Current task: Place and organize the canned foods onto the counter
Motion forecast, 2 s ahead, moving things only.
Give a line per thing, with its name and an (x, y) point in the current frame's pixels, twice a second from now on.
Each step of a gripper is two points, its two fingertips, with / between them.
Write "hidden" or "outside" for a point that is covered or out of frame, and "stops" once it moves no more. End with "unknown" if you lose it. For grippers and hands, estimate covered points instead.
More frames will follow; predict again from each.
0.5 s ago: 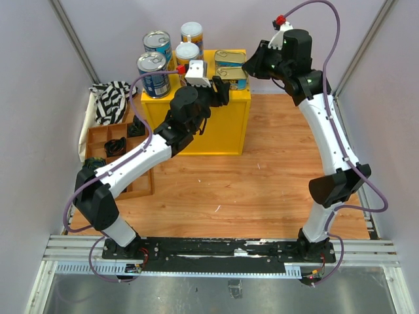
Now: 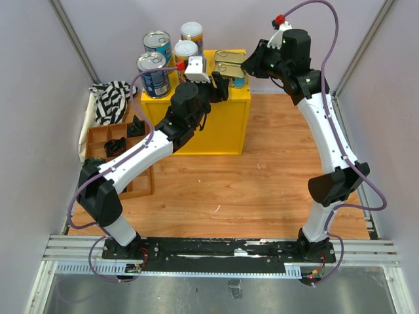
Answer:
robot's left gripper: (211, 78)/(227, 78) (210, 77)/(227, 77) (210, 77)/(228, 77) (208, 79)/(228, 79) (220, 96)/(242, 101)
robot's right gripper: (242, 66)/(245, 66) (240, 63)/(243, 64) (241, 62)/(247, 63) (241, 64)/(249, 65) (251, 69)/(264, 70)

